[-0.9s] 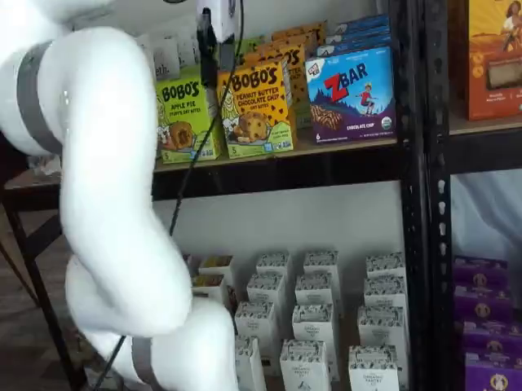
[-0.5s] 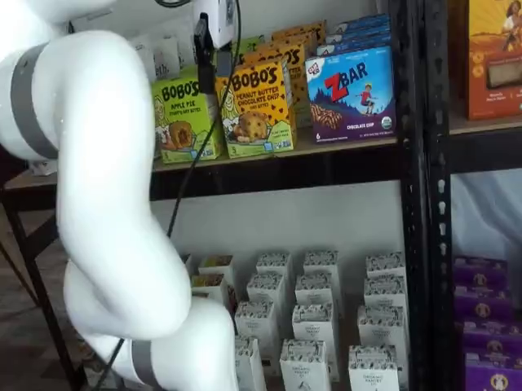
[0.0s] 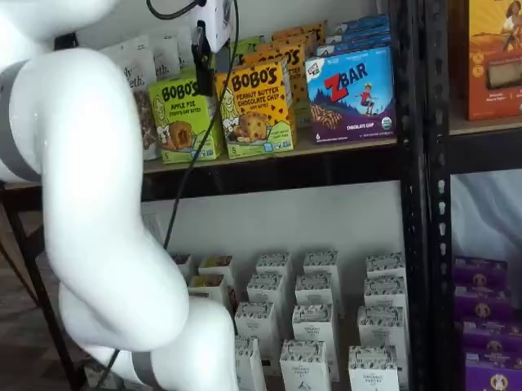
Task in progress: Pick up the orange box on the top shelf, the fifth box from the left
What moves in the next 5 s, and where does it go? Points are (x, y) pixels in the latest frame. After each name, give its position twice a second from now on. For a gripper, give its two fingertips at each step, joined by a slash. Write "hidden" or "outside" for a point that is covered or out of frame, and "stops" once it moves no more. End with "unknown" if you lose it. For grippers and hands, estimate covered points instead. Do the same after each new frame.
gripper: (208, 92)/(223, 69) (215, 83)/(229, 60) (227, 72)/(240, 50) (242, 73)/(253, 51) (252, 80)/(262, 60) (257, 87)/(267, 67) (259, 90)/(269, 73) (259, 92)/(269, 73) (260, 91)/(267, 77) stops

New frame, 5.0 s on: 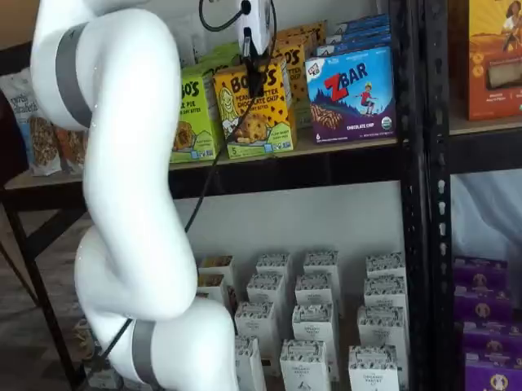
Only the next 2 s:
orange Bobo's peanut butter chocolate chip box: (255, 108) (255, 108) (254, 108) (241, 101) (228, 95)
gripper: (259, 91)/(265, 78) (260, 90)/(264, 82) (260, 89)/(263, 83) (251, 84)/(255, 78) (233, 74)/(237, 68)

